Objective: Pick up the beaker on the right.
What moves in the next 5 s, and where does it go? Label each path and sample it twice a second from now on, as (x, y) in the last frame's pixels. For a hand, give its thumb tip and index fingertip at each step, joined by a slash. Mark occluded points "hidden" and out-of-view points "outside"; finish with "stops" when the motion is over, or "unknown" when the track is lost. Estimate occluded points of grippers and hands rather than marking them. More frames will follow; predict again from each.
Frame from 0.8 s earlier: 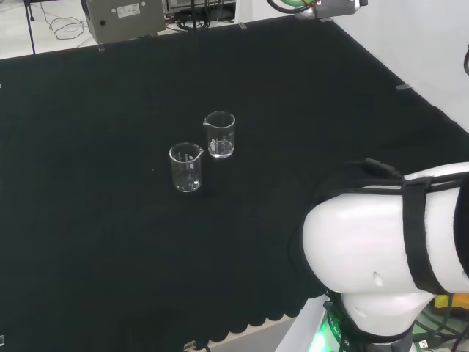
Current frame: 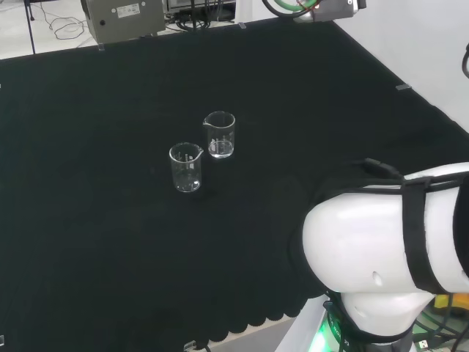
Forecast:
white and black robot hand: outside outside (243, 6)/(253, 0) (244, 40)/(256, 17) (245, 70)/(255, 36) (247, 84)/(252, 52) (241, 102)/(241, 71) (232, 120)/(229, 89) (227, 130)/(222, 96) (223, 137)/(217, 100) (221, 139)/(216, 102)

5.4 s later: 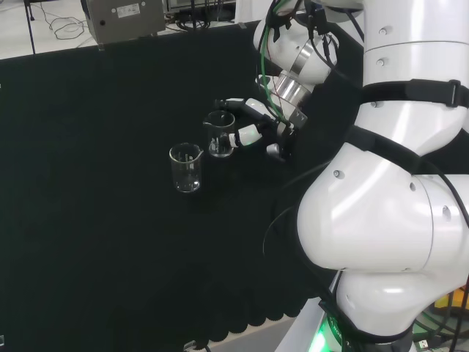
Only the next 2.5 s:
clear glass beaker with a little liquid: (220, 134) (220, 133) (220, 133) (223, 132) (226, 131) (229, 130)
white and black robot hand: (222, 141)/(216, 105) (220, 141)/(213, 108) (218, 142)/(209, 111) (217, 139)/(212, 111) (217, 137)/(215, 111) (217, 135)/(218, 111)

